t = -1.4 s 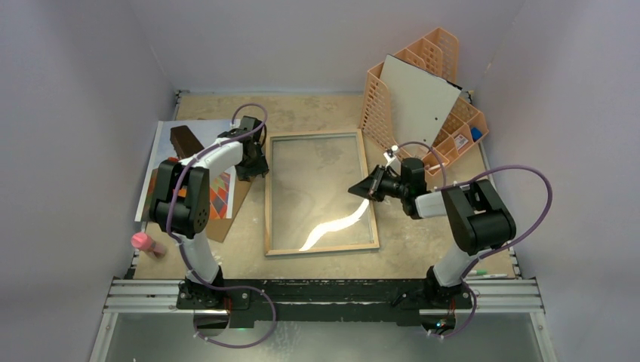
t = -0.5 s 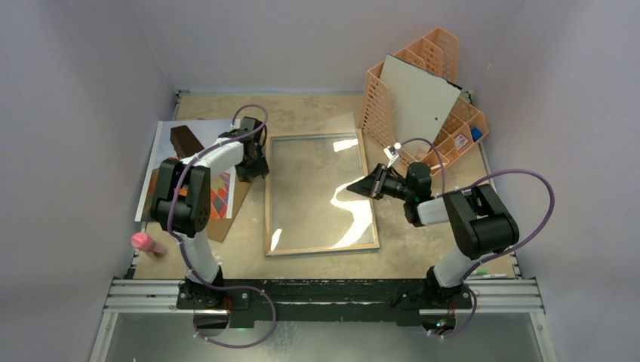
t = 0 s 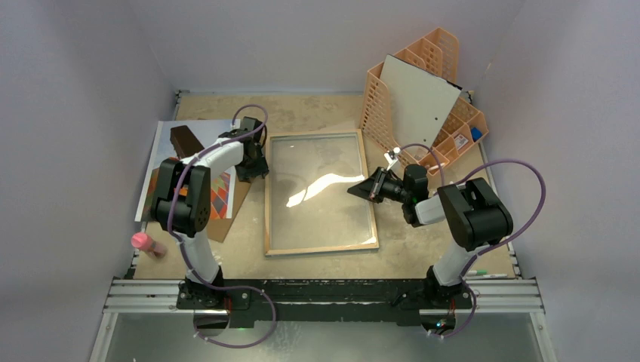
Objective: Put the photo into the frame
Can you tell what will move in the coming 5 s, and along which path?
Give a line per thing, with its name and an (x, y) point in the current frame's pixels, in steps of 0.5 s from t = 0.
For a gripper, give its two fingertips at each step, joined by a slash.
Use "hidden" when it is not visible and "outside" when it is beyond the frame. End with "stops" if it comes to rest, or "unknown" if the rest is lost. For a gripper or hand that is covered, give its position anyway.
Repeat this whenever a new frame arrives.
robot's left gripper: (250, 180)/(263, 176) (250, 180)/(263, 175) (251, 179)/(264, 175) (251, 179)/(264, 175) (251, 178)/(263, 174) (252, 176)/(263, 172) (251, 171)/(264, 166) (255, 164)/(270, 158) (260, 170)/(276, 164) (263, 175)/(278, 169) (263, 177)/(279, 172)
robot's right gripper: (348, 189)/(348, 189) (349, 188)/(349, 188) (348, 185)/(348, 185) (347, 184)/(347, 184) (347, 186)/(347, 186) (347, 179)/(351, 183) (349, 180)/(360, 187) (358, 175)/(370, 181) (348, 170)/(359, 174) (346, 156)/(359, 159) (350, 157)/(363, 160)

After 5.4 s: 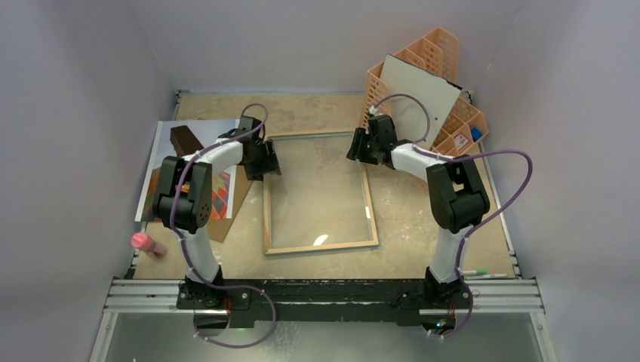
wooden picture frame with clear pane: (319, 190) (319, 190) (319, 190) (317, 190) (317, 190) (317, 190) (317, 190) (317, 190) (319, 190) (321, 205) (322, 213)
robot's left gripper: (265, 178)/(280, 172) (265, 178)/(281, 172) (265, 178)/(281, 172) (264, 174)/(283, 167) (253, 157)/(270, 150) (255, 165)/(268, 158) (257, 167)/(269, 161) (259, 166)/(271, 160) (265, 173)/(277, 166) (270, 186)/(282, 180) (258, 197)/(277, 188)
robot's right gripper: (347, 157)/(358, 159) (353, 158)/(358, 159) (354, 158)/(357, 159) (343, 158)/(352, 159) (349, 144)/(360, 146) (349, 144)/(359, 146) (349, 147)/(358, 148) (352, 155)/(362, 156) (359, 173)/(373, 176) (358, 200)/(373, 202) (370, 210)/(389, 214)

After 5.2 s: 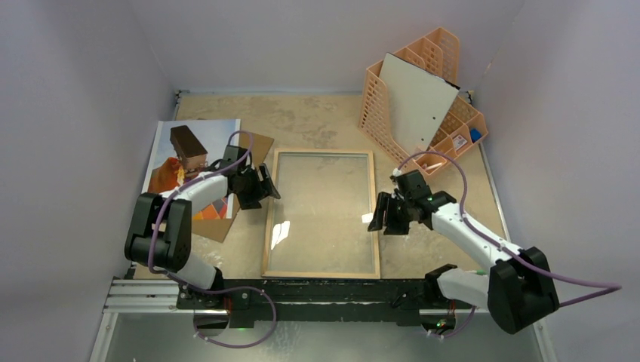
robot's right gripper: (369, 228)/(383, 232) (368, 251)/(379, 254) (370, 243)/(382, 247) (368, 252)/(377, 255) (363, 253)/(372, 256) (357, 251)/(366, 256) (352, 250)/(360, 255) (351, 231)/(358, 233) (372, 203)/(388, 210) (376, 211)/(384, 214) (367, 209)/(377, 211)

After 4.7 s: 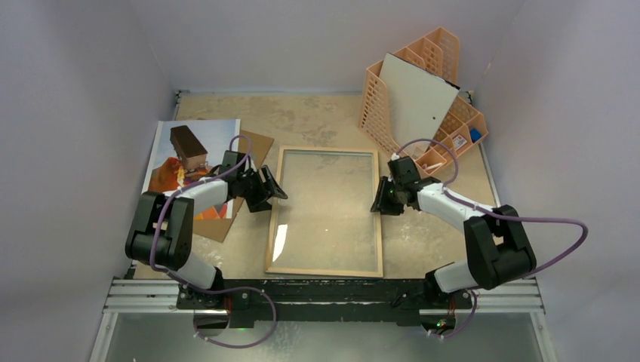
wooden picture frame with clear pane: (326, 211) (323, 205) (316, 196) (317, 197) (320, 202) (316, 201) (314, 198) (315, 195) (315, 192) (317, 193) (320, 196)
robot's left gripper: (272, 206)/(286, 196) (271, 203)/(285, 193) (265, 198)/(280, 189) (264, 197)/(279, 188) (267, 198)/(273, 195) (262, 198)/(267, 196) (261, 194)/(266, 192) (262, 189)/(267, 187) (262, 184)/(267, 183) stops
robot's right gripper: (371, 210)/(378, 212) (363, 201)/(374, 204) (358, 187)/(366, 190) (359, 191)/(367, 195) (365, 197)/(374, 201) (366, 181)/(380, 187) (321, 166)/(336, 170) (322, 161)/(338, 165) (309, 176)/(326, 175) (252, 202)/(272, 200) (262, 221)/(277, 220)

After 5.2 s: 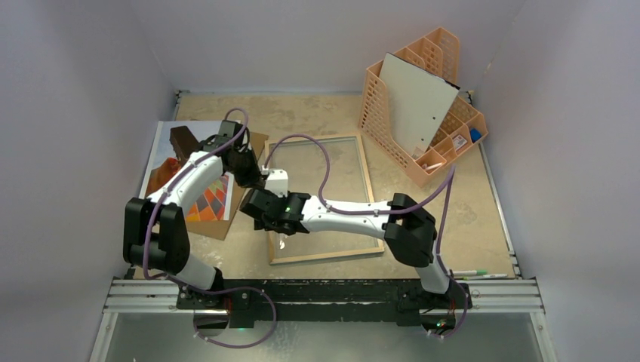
robot's right gripper: (261, 219)/(277, 217) (276, 219)/(296, 218) (340, 181)/(363, 188) (353, 185)/(377, 189) (366, 187)/(377, 190) (364, 190)/(372, 192) (365, 188)/(368, 189) (358, 186)/(366, 188) (365, 187)/(385, 192) (363, 192)/(374, 192) (371, 192)/(373, 192)

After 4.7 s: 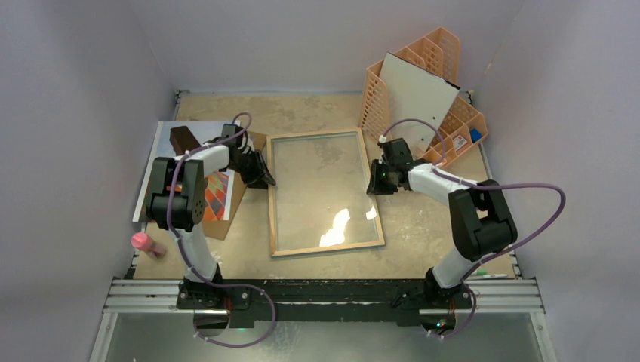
wooden picture frame with clear pane: (322, 192) (322, 192) (322, 192) (321, 192) (317, 189) (314, 183) (304, 180) (309, 180) (299, 181) (284, 180) (276, 185)
robot's left gripper: (269, 186)/(275, 183) (268, 186)/(275, 182) (269, 186)/(276, 181) (271, 185)/(274, 182) (265, 178)/(269, 176) (261, 169)/(266, 168) (253, 167)/(258, 165) (257, 166)/(262, 164) (244, 168)/(249, 166) (229, 167)/(234, 166) (219, 183)/(224, 181)
robot's right gripper: (367, 192)/(373, 192) (373, 192)/(373, 192) (368, 194)/(372, 194) (364, 192)/(371, 194) (364, 186)/(377, 190) (356, 186)/(368, 191) (340, 184)/(352, 187) (338, 172)/(350, 174) (304, 186)/(314, 186) (277, 183)/(287, 182) (281, 175)/(293, 174)

